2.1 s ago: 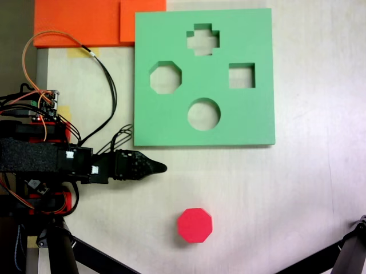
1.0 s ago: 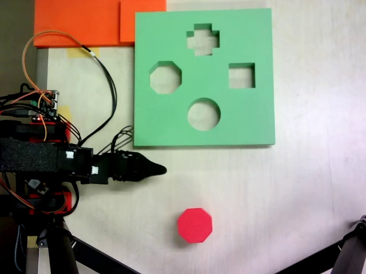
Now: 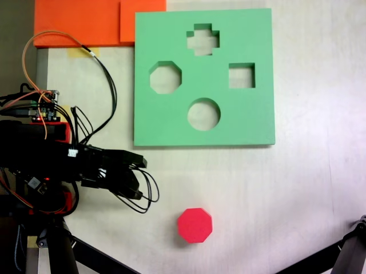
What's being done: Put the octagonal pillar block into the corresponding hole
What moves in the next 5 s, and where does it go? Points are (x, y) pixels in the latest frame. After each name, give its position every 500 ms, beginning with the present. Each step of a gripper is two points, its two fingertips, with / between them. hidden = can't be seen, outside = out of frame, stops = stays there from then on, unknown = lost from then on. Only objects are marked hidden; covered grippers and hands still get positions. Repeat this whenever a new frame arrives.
red octagonal pillar block: (195, 225) (195, 225) (195, 225) (195, 225) (195, 225) (195, 225) (198, 223) (194, 216) (190, 184) (179, 126) (163, 83)
gripper: (142, 187)/(123, 168) (184, 207)/(140, 165) (206, 225)/(162, 179) (207, 235)/(166, 189) (208, 237)/(169, 191) (205, 232)/(172, 193) (198, 225)/(172, 194) (194, 220)/(169, 190) (186, 198)/(159, 169) (189, 124)/(151, 111) (174, 93)/(134, 88)

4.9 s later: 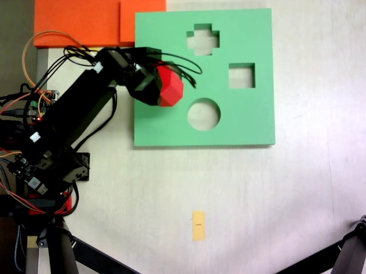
red octagonal pillar block: (165, 84) (158, 75) (158, 71) (162, 70) (163, 69) (162, 69) (163, 71) (164, 72) stops
gripper: (175, 95)/(135, 89) (171, 85)/(132, 82) (173, 81)/(134, 78) (178, 76)/(140, 74) (178, 76)/(140, 73) (178, 76)/(140, 73) (177, 79)/(139, 75) (178, 79)/(140, 76) (183, 78)/(139, 75) (188, 74)/(136, 71) (167, 109)/(122, 114)

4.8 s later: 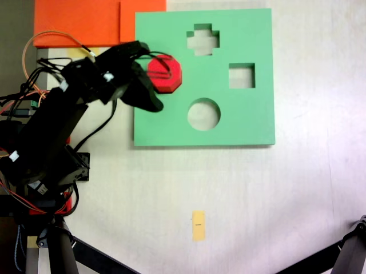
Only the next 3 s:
gripper: (180, 83)/(125, 84) (174, 143)/(140, 145) (187, 173)/(161, 168) (171, 167)/(153, 167) (160, 167)/(138, 167) stops

